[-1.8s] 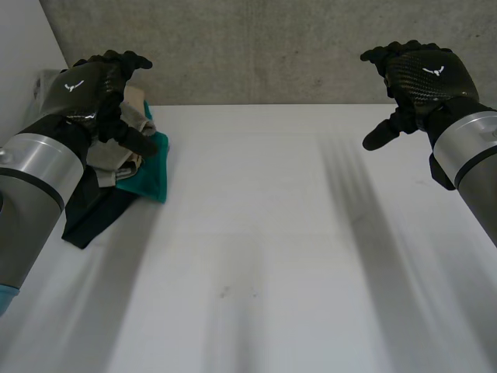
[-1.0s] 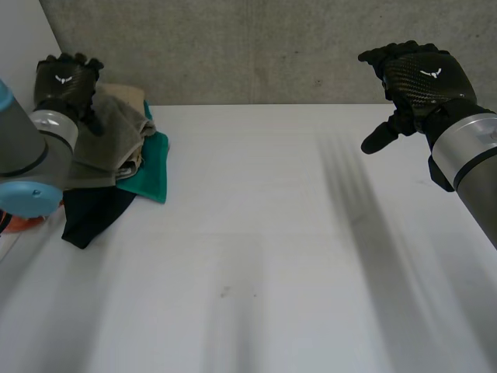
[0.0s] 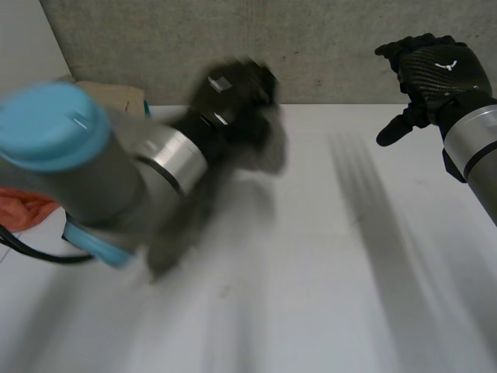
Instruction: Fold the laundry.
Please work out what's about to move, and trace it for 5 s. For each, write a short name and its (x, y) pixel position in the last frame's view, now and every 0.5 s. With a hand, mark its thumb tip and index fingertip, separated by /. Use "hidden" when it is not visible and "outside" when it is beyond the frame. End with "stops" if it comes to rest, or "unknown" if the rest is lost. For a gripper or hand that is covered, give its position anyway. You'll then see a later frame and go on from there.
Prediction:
gray towel: (208, 175) (262, 235) (273, 247) (275, 225) (282, 208) (283, 185) (272, 148) (289, 101) (290, 80) (296, 211) (301, 203)
left robot hand: (262, 141)/(273, 87) (217, 215)/(229, 141) (171, 245)/(192, 197) (167, 218)/(184, 190) (170, 205)/(186, 178) (154, 166)/(167, 139) (107, 76)/(113, 56) outside outside (134, 259)/(159, 228) (170, 194)/(186, 167)
right robot hand: (381, 141)/(377, 52) (386, 204)/(353, 134) (359, 260)/(335, 202) (369, 191)/(352, 154) (379, 206)/(364, 155) (413, 208)/(399, 153) (485, 148)/(474, 117) outside outside (466, 249)/(435, 217) (449, 206)/(432, 179)

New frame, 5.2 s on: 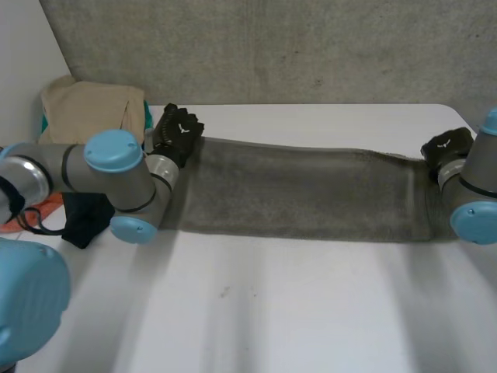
gray towel: (301, 192) (303, 202) (345, 212) (334, 216) (296, 217) (280, 218) (276, 227) (275, 230) (275, 230) (277, 226) (331, 196)
left robot hand: (190, 155)/(201, 131) (179, 174)/(191, 114) (162, 166)/(173, 89) (174, 169)/(187, 88) (199, 178)/(216, 99) (193, 183)/(209, 103) (227, 191)/(242, 111) (246, 234)/(266, 165) (248, 222)/(281, 147) (271, 212)/(324, 125) (271, 207)/(324, 119)
right robot hand: (433, 177)/(425, 152) (442, 233)/(425, 187) outside outside (363, 247)/(351, 216) (291, 238)/(269, 203) (301, 226)/(282, 161) (319, 240)/(304, 174) (330, 243)/(321, 177) (308, 255)/(306, 200) (357, 194)/(359, 163)

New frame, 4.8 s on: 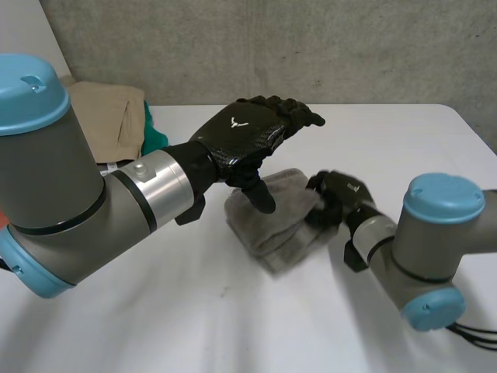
gray towel: (281, 218) (436, 148) (464, 157) (464, 162) stops
khaki shorts: (85, 134) (85, 134) (85, 134) (85, 134) (86, 133) (126, 149) (284, 218) (286, 219) (287, 220) (310, 211) (332, 202)
left robot hand: (270, 210)/(323, 123) (273, 200)/(327, 110) (283, 199)/(339, 109) (247, 139)/(277, 38) (167, 133)/(181, 73) (150, 142)/(157, 106) (327, 196)/(353, 128) (252, 194)/(272, 148) (177, 193)/(192, 169) (201, 211)/(217, 181) (225, 230)/(243, 194)
right robot hand: (312, 219)/(310, 187) (452, 140)/(464, 113) (485, 161)/(493, 143) outside outside (392, 229)/(358, 157) (421, 206)/(404, 131) (412, 232)/(396, 178) (404, 257)/(387, 224) (422, 209)/(408, 159) (440, 160)/(429, 94)

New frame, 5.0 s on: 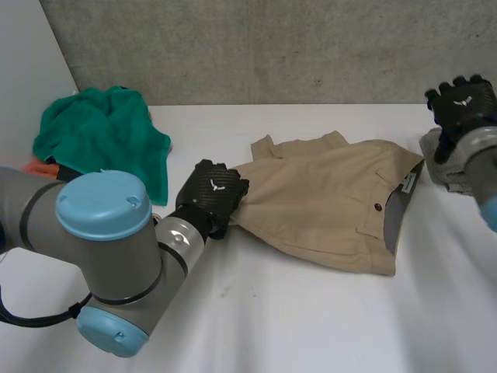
khaki shorts: (332, 202) (322, 197) (312, 193) (308, 179) (316, 141) (296, 138) (279, 162) (283, 200) (286, 239) (287, 255) (284, 259)
left robot hand: (225, 230)/(243, 194) (212, 228)/(229, 194) (199, 227)/(215, 194) (173, 191)/(188, 159) (151, 71)/(162, 40) (177, 116)/(189, 85) (180, 184)/(197, 148) (181, 200)/(205, 159) (181, 216)/(213, 170) (186, 232)/(211, 201) (164, 260)/(193, 222)
right robot hand: (440, 160)/(429, 94) (425, 181)/(413, 126) (410, 201)/(397, 159) (417, 188)/(402, 155) (452, 79)/(436, 44) (395, 103)/(381, 71) (369, 169)/(351, 137) (386, 219)/(362, 185) (403, 269)/(373, 233) (410, 288)/(378, 251) (410, 290)/(378, 251)

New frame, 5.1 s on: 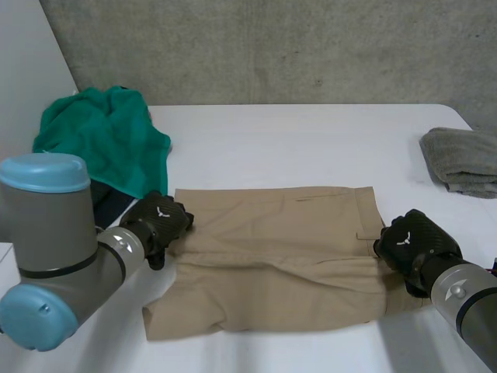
khaki shorts: (283, 260) (283, 260) (280, 260) (280, 262) (280, 262) (280, 270) (281, 279) (283, 288) (285, 250) (288, 104) (290, 170)
left robot hand: (158, 267)/(189, 225) (188, 288)/(218, 246) (196, 288)/(222, 252) (193, 306)/(226, 263) (209, 287)/(238, 243) (203, 279)/(230, 238) (196, 271)/(222, 232) (190, 277)/(218, 237) (194, 286)/(220, 250) outside (189, 212)/(209, 176)
right robot hand: (410, 291)/(378, 252) (415, 284)/(381, 243) (419, 278)/(383, 231) (417, 283)/(379, 235) (417, 286)/(379, 238) (417, 268)/(381, 224) (418, 250)/(383, 210) (415, 252)/(381, 214) (420, 210)/(389, 179) (432, 38)/(418, 29) (384, 183)/(364, 151)

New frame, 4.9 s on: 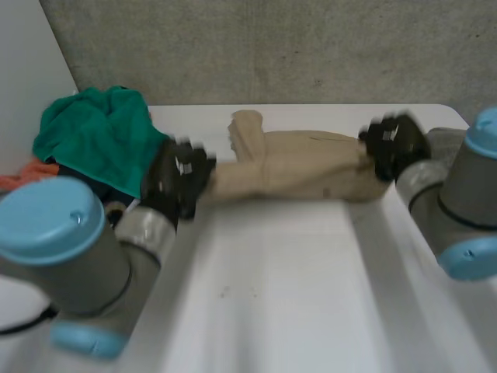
khaki shorts: (291, 162) (286, 202) (285, 222) (289, 210) (291, 208) (291, 222) (291, 227) (290, 227) (289, 227) (302, 163) (401, 113)
left robot hand: (189, 214)/(208, 179) (192, 201)/(212, 165) (198, 193)/(219, 151) (207, 194)/(231, 136) (211, 185)/(234, 112) (207, 159)/(223, 77) (256, 225)/(269, 161) (282, 210)/(319, 137) (294, 195)/(349, 112) (285, 177)/(339, 92) (280, 165)/(333, 76)
right robot hand: (382, 176)/(364, 144) (390, 211)/(365, 178) (394, 234)/(368, 200) (392, 237)/(375, 206) (365, 236)/(345, 196) (299, 227)/(261, 162) (320, 238)/(295, 177) (329, 258)/(303, 191) (322, 268)/(296, 201) (331, 182)/(317, 134) outside

